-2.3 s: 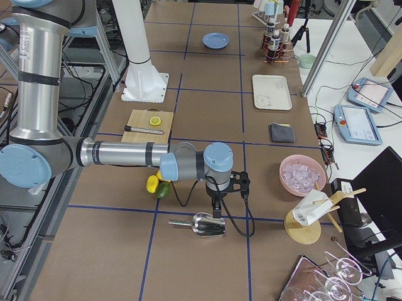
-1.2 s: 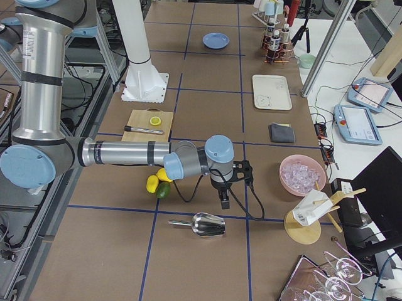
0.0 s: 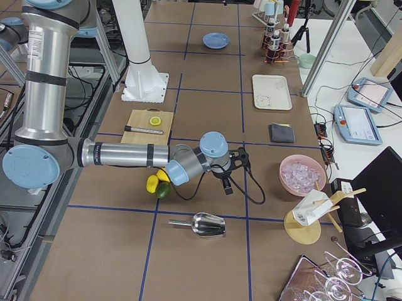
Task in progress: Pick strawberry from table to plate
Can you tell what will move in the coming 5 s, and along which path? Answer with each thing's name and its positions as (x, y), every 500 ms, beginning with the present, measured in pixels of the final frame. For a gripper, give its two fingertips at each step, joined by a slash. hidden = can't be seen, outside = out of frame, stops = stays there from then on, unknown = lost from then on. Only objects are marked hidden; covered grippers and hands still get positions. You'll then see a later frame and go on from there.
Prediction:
blue plate: (215, 41) (215, 41) (215, 41) (214, 42) (215, 42) (218, 46) (218, 70) (215, 82) (212, 87) stops
robot's left gripper: (231, 3)/(224, 8) (224, 21)/(221, 24) (218, 33)/(217, 35) (216, 37)/(214, 39) (214, 39)/(214, 39) (221, 42)/(221, 42) (222, 65)/(222, 65) (216, 78)/(216, 79) (215, 81)/(214, 81) (214, 81)/(214, 81) (219, 73)/(217, 76)

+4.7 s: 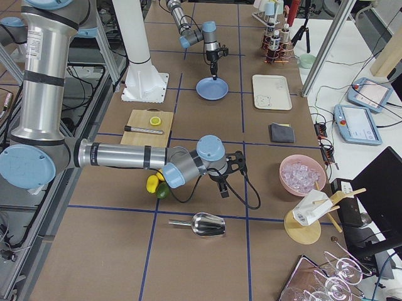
small red strawberry: hidden hidden hidden (207, 168) (207, 168) (207, 168) (207, 168) (207, 168) (211, 151) (216, 125) (215, 88)
robot's left gripper: (215, 80)/(214, 81) (226, 62)/(222, 66) (239, 31)/(233, 36) (239, 2)/(235, 8) outside outside stops
robot's right gripper: (220, 173)/(225, 193) (225, 161)/(231, 180) (225, 141)/(231, 160) (223, 143)/(229, 161) (218, 139)/(224, 156) (213, 147)/(216, 162) (209, 159)/(212, 174) (209, 165)/(210, 174) (211, 159)/(212, 164) (219, 121)/(220, 125) (217, 88)/(216, 91)

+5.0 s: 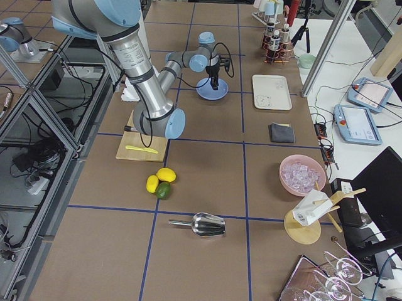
robot's right gripper: (217, 87)/(216, 91) (214, 84)/(213, 87) (214, 87)/(213, 90) (214, 88)/(214, 92) (218, 83)/(217, 91) (237, 93)/(239, 104) (246, 133)/(253, 146) (224, 182)/(229, 201) (210, 191)/(211, 213) stops

